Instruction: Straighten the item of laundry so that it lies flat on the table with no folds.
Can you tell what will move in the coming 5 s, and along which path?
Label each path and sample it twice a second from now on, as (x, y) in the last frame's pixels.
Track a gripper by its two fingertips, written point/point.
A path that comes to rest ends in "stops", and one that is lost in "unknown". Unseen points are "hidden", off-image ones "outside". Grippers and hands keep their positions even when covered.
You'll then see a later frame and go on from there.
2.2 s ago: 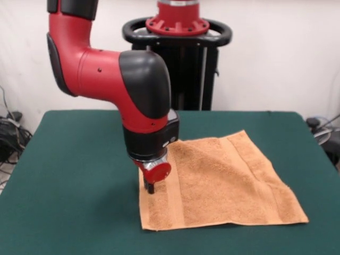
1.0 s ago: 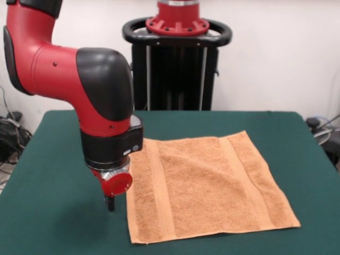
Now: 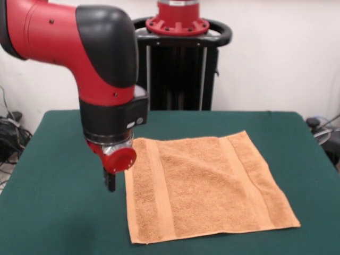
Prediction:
orange towel: (202, 187) (202, 187) (202, 187) (202, 187) (203, 187) (203, 187) (203, 188) (202, 188) (201, 189) (199, 191) (194, 194)
gripper: (112, 188)/(112, 188) (121, 177)/(121, 177) (131, 180)/(131, 180) (142, 196)/(142, 196) (153, 204)/(153, 204) (153, 204)/(153, 204) (152, 206)/(152, 206) (149, 207)/(149, 207) (148, 208)/(148, 208) (146, 210)/(146, 210) (137, 216)/(137, 216)

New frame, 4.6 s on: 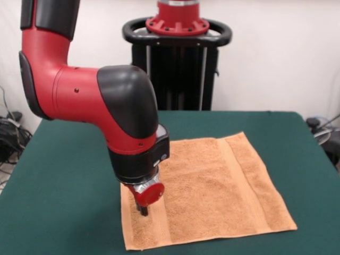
orange towel: (198, 191) (193, 195) stops
gripper: (145, 211)/(145, 211) (136, 217)/(136, 217) (131, 212)/(131, 212) (123, 176)/(123, 176) (116, 142)/(116, 142) (99, 125)/(99, 125) (107, 107)/(107, 107) (119, 107)/(119, 107) (126, 107)/(126, 107) (124, 97)/(124, 97) (126, 84)/(126, 84)

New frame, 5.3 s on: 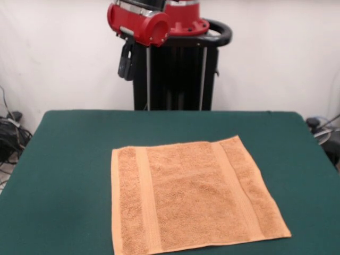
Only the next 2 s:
gripper: (127, 78)/(127, 78) (127, 79)/(125, 78) (137, 84)/(123, 76) stops

